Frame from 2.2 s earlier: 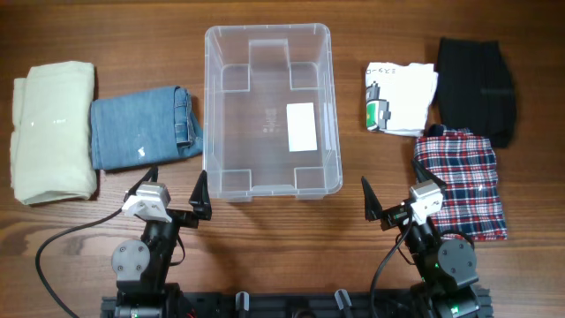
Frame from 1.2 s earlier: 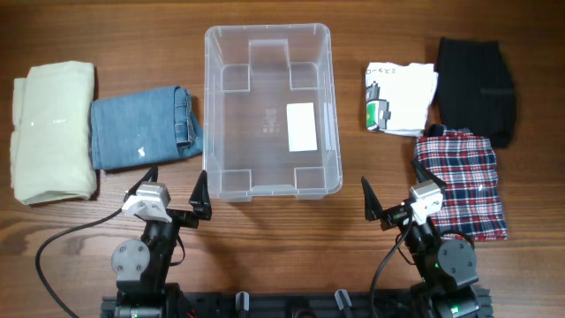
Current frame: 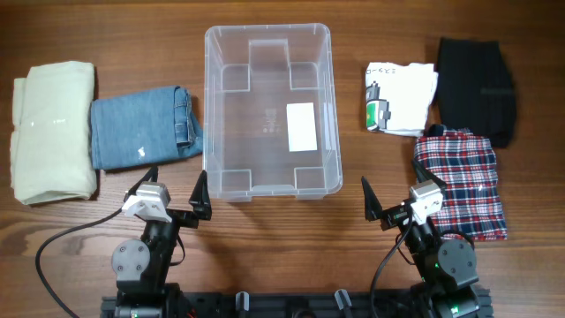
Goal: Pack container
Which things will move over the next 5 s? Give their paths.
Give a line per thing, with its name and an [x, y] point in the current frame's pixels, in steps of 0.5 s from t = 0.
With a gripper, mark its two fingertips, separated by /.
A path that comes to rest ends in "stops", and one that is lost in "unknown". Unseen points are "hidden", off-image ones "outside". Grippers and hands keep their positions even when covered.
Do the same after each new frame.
robot's left gripper: [157, 167]/[202, 172] [159, 164]/[205, 171] [119, 133]/[173, 134] [49, 38]/[116, 34] [31, 37]/[98, 29] outside/[47, 55] outside/[33, 90] outside/[38, 116] [6, 140]/[43, 127] [24, 138]/[45, 130] [34, 133]/[35, 132]

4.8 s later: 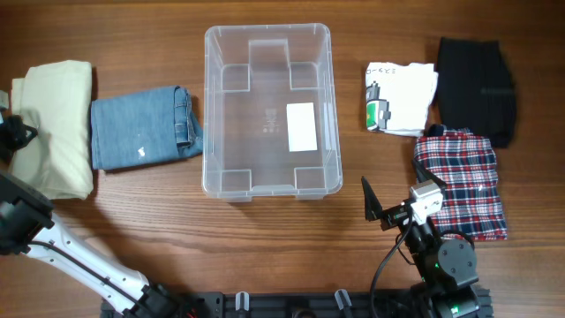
folded cream cloth: [52, 130] [45, 121] [49, 81] [126, 45] [266, 60] [274, 81] [283, 103] [284, 111] [283, 116] [282, 121] [281, 122]
robot's left gripper: [34, 133]/[35, 133] [25, 123]/[26, 122] outside outside [265, 18]/[266, 18] [283, 50]/[284, 49] [284, 76]/[285, 75] [296, 81]/[297, 80] [290, 99]/[292, 98] [259, 117]/[292, 110] [242, 115]/[284, 110]

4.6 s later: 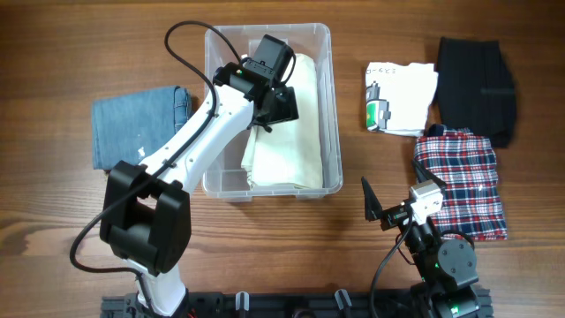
folded blue jeans: [145, 128] [145, 128] [145, 128] [145, 128] [145, 128] [145, 128] [145, 128] [145, 128] [145, 128] [146, 128] [137, 104]
robot's left gripper: [255, 117]/[289, 111] [243, 112]/[285, 106] [212, 93]/[256, 79] [120, 117]/[156, 84] [61, 132]/[102, 101] [73, 126]/[115, 108] [86, 135]/[122, 119] [99, 139]/[132, 124] [118, 132]/[120, 131] [117, 131]/[119, 130] [101, 107]/[104, 106]

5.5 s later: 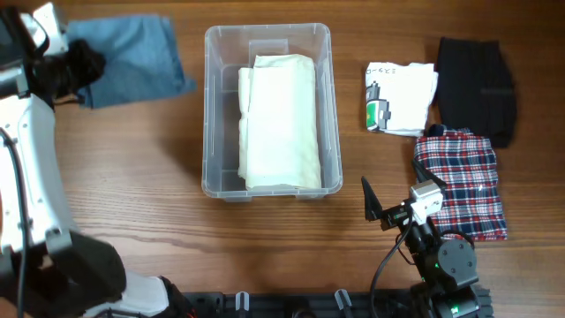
folded blue jeans: [128, 61] [221, 23] [270, 34] [272, 51] [270, 62] [266, 68] [266, 69] [267, 71] stops
robot's left gripper: [100, 55]/[102, 54] [183, 9]/[186, 8] [245, 27]/[247, 27] [253, 45]/[256, 44] [229, 63]/[261, 54] [220, 63]/[257, 53] [236, 37]/[244, 35] [251, 36]/[251, 36] [251, 57]/[251, 57] [252, 58]/[252, 58] [281, 37]/[281, 37]

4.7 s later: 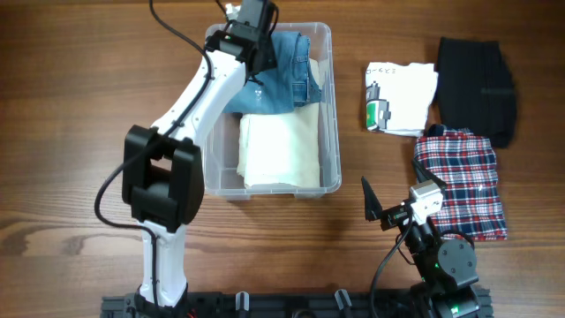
robot's left gripper: [257, 54]/[257, 54] [283, 35]/[283, 35] [289, 41]/[290, 41] [289, 40]/[289, 40] [290, 47]/[290, 47] [280, 56]/[281, 55] [249, 31]/[252, 30] [247, 67]/[251, 66] [245, 55]/[252, 54] [283, 48]/[292, 47] [292, 83]/[302, 83]

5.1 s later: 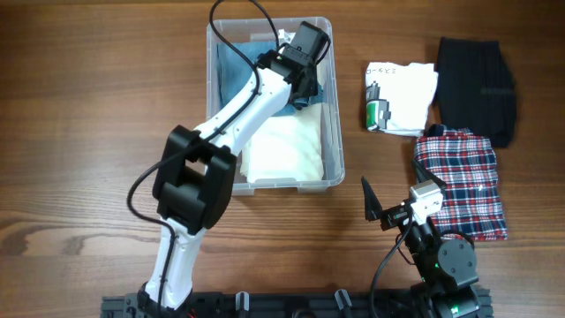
robot's left gripper: [291, 81]/[303, 80] [127, 22]/outside [12, 50]/[56, 14] [3, 54]/[46, 16] stops
robot's right gripper: [365, 177]/[411, 161] [365, 177]/[411, 161] [365, 177]/[411, 161] [365, 177]/[411, 161] [390, 169]/[442, 156] [465, 155]/[533, 158] [445, 159]/[511, 159] [438, 182]/[497, 190] [428, 164]/[483, 183] [470, 145]/[522, 174] [520, 159]/[548, 204]

